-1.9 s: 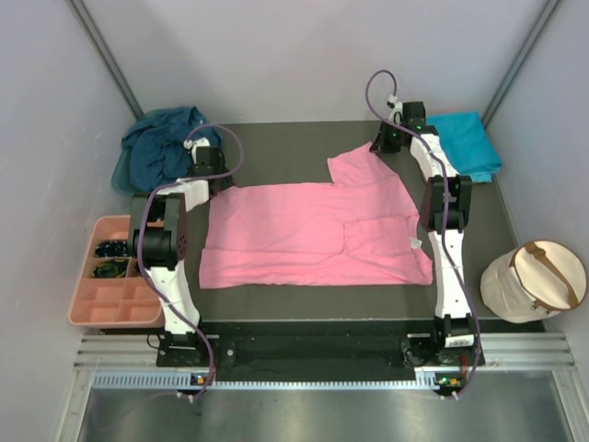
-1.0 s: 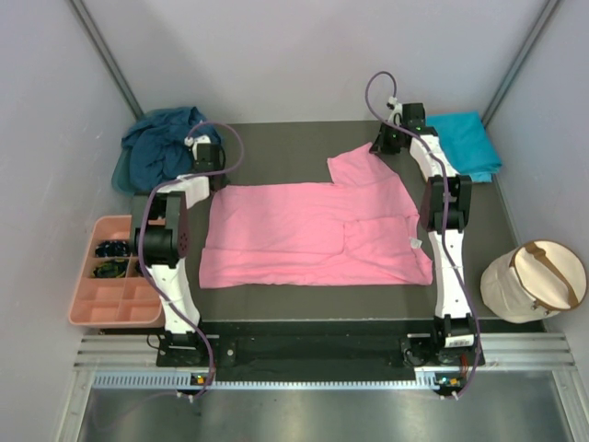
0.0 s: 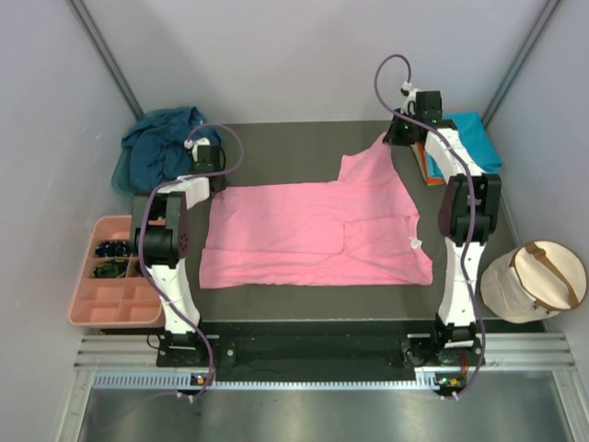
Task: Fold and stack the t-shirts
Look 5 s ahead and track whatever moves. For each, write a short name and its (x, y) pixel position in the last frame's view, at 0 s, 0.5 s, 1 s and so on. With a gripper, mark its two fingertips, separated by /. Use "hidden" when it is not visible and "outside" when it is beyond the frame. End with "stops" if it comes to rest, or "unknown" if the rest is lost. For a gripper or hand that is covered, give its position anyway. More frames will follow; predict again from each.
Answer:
pink t-shirt: (319, 229) (317, 233) (316, 237) (316, 241) (316, 246) stops
robot's left gripper: (218, 186)/(218, 186) (213, 193)/(213, 193) (206, 198)/(206, 198) (202, 204)/(202, 204) (202, 216)/(202, 216) (204, 229)/(204, 229) (204, 240)/(204, 240) (205, 246)/(205, 246) (203, 250)/(205, 248) (189, 249)/(206, 229) (198, 233)/(216, 215)
robot's right gripper: (383, 141)/(383, 141) (400, 163)/(401, 163) (418, 178)/(418, 178) (427, 192)/(427, 192) (428, 214)/(429, 214) (425, 233)/(425, 233) (424, 240)/(424, 240) (423, 247)/(423, 247) (419, 251)/(423, 254) (418, 245)/(428, 252) (396, 222)/(407, 226)

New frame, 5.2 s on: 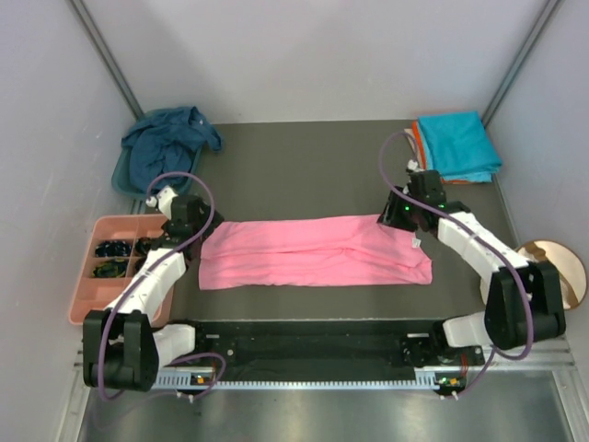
robot's right gripper: (380, 221)/(390, 224) (373, 226)/(383, 228) (371, 222)/(380, 224) (374, 222)/(374, 222) (377, 220)/(377, 220) (378, 243)/(378, 243) (372, 260)/(372, 260) (374, 267)/(374, 267) (366, 274)/(366, 274) (364, 271)/(374, 272) (383, 218)/(395, 221)

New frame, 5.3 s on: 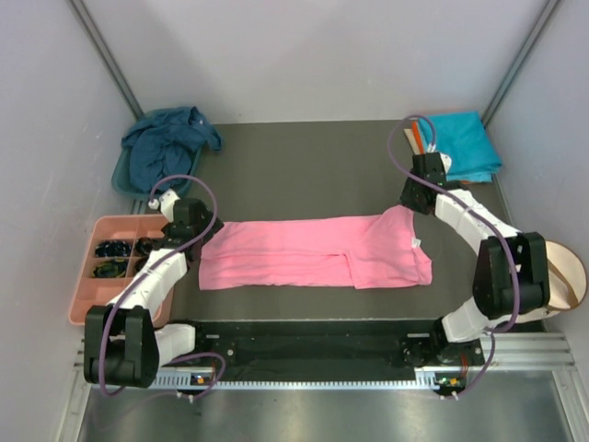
robot's left gripper: (196, 239)/(215, 222) (194, 239)/(213, 222) (192, 239)/(212, 222) (192, 239)/(212, 222) (192, 239)/(211, 221) (195, 236)/(212, 222) (198, 232)/(210, 222) (202, 234)/(213, 226) (205, 229)/(211, 224) stops
robot's right gripper: (403, 202)/(414, 206) (400, 196)/(410, 200) (400, 196)/(410, 200) (402, 206)/(410, 210) (406, 207)/(407, 207) (406, 207)/(406, 207) (405, 208)/(405, 208) (405, 207)/(405, 208) (405, 208)/(405, 208) (407, 207)/(407, 207) (409, 195)/(409, 195)

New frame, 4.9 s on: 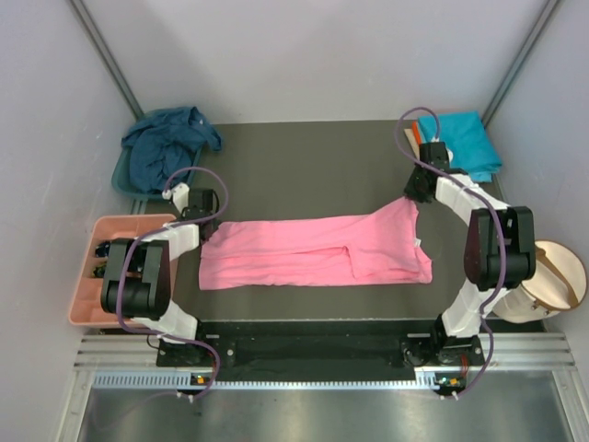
robot's left gripper: (208, 226)/(208, 226) (205, 225)/(205, 225) (205, 224)/(205, 224) (203, 223)/(203, 223) (199, 223)/(199, 223) (192, 225)/(209, 209) (190, 222)/(207, 205) (202, 213)/(218, 201) (201, 223)/(217, 212) (230, 201)/(250, 194) (300, 172)/(322, 177)
robot's right gripper: (409, 196)/(409, 197) (409, 196)/(409, 196) (410, 196)/(410, 196) (414, 195)/(414, 195) (415, 196)/(415, 196) (415, 190)/(425, 196) (418, 179)/(431, 187) (399, 194)/(413, 201) (390, 203)/(404, 208) (396, 219)/(410, 225) (404, 219)/(419, 226)

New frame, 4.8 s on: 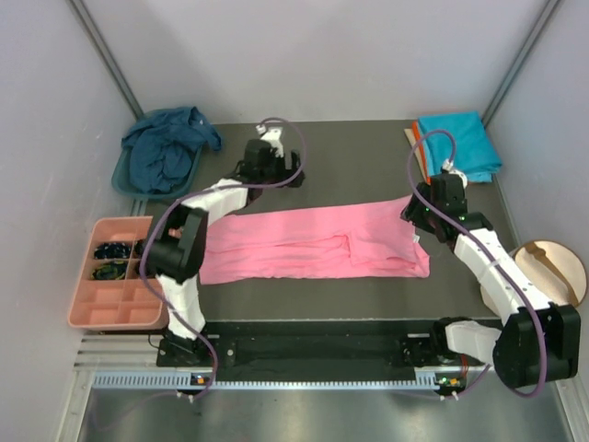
pink t-shirt: (318, 242) (318, 242) (318, 242) (318, 242) (318, 242) (318, 242) (321, 239) (314, 227) (292, 207) (278, 200) (269, 198)
robot's left gripper: (279, 175)/(304, 177) (318, 180)/(336, 189) (352, 198)/(365, 214) (352, 193)/(365, 210) (363, 201)/(373, 218) (366, 207)/(369, 213) (368, 210)/(368, 210) (368, 195)/(368, 195) (312, 155)/(312, 155) (277, 144)/(277, 144) (259, 144)/(259, 144)
robot's right gripper: (404, 213)/(419, 220) (405, 226)/(420, 233) (406, 230)/(421, 237) (406, 230)/(421, 237) (406, 233)/(421, 241) (406, 233)/(421, 241) (406, 235)/(421, 242) (404, 238)/(419, 245) (402, 241)/(417, 249) (387, 246)/(401, 253) (325, 252)/(338, 257)

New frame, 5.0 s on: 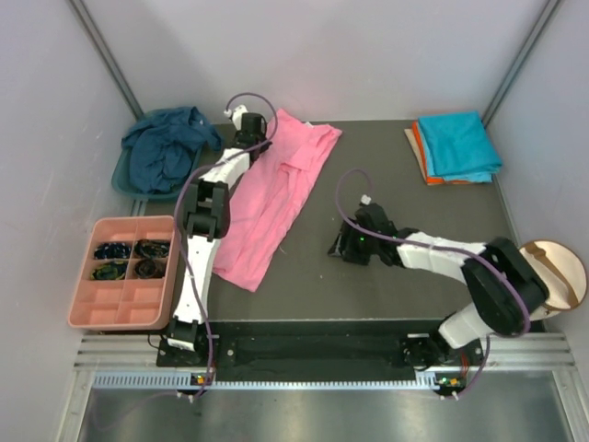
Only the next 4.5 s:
pink t-shirt: (270, 198) (255, 201) (254, 201) (254, 201) (267, 204) (292, 209) (318, 215) (324, 219) stops
robot's left gripper: (262, 144)/(262, 144) (234, 148)/(234, 148) (234, 149)/(234, 149) (234, 149)/(234, 149) (242, 152)/(242, 152) (273, 156)/(273, 156) (290, 162)/(290, 162) (292, 164)/(292, 164) (289, 164)/(289, 164) (270, 171)/(292, 158)
robot's right gripper: (329, 253)/(342, 257) (288, 236)/(299, 242) (271, 227)/(280, 232) (274, 231)/(274, 231) (298, 231)/(298, 231) (326, 236)/(326, 236) (356, 239)/(356, 239) (363, 245)/(363, 245) (364, 248)/(364, 248) (360, 241)/(373, 246)

